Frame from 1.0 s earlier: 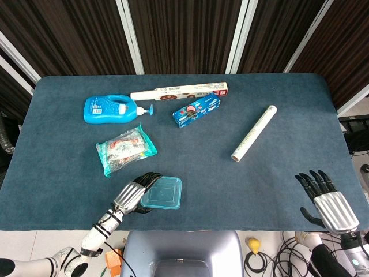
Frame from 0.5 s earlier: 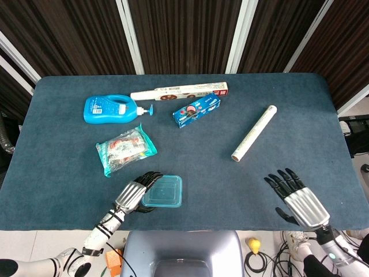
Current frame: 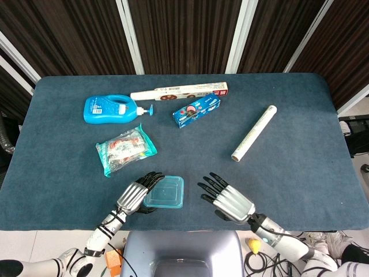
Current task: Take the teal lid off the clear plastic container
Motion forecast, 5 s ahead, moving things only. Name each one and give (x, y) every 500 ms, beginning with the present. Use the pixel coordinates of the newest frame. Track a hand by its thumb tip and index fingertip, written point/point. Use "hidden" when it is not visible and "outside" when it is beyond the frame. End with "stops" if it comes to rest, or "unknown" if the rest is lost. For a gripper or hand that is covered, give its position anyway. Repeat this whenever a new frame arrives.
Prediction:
right robot hand: (216, 211)/(201, 196) (186, 205)/(176, 196) (179, 205)/(169, 198) (177, 206)/(166, 199) (176, 207)/(165, 197) (176, 208)/(165, 196) (176, 208)/(165, 196) (175, 207)/(164, 194) (174, 204)/(163, 191) (175, 203)/(164, 189) (172, 205)/(162, 193)

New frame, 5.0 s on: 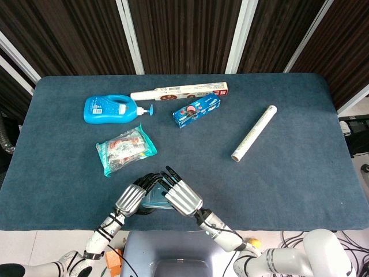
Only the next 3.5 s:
teal plastic lid: (160, 192) (161, 191) (161, 190) (173, 178) (201, 171) (233, 177) (234, 184) (235, 185)
clear plastic container: (160, 192) (160, 191) (160, 189) (161, 175) stops
left robot hand: (155, 209)/(163, 177) (152, 207)/(160, 173) (148, 203)/(154, 169) (132, 187)/(132, 156) (107, 180)/(105, 150) (90, 187)/(90, 157) (88, 192)/(87, 161) (81, 205)/(84, 173)
right robot hand: (172, 205)/(162, 193) (174, 204)/(164, 194) (176, 202)/(166, 192) (186, 196)/(177, 184) (213, 190)/(205, 177) (240, 192)/(233, 177) (248, 201)/(234, 172) (280, 208)/(266, 173)

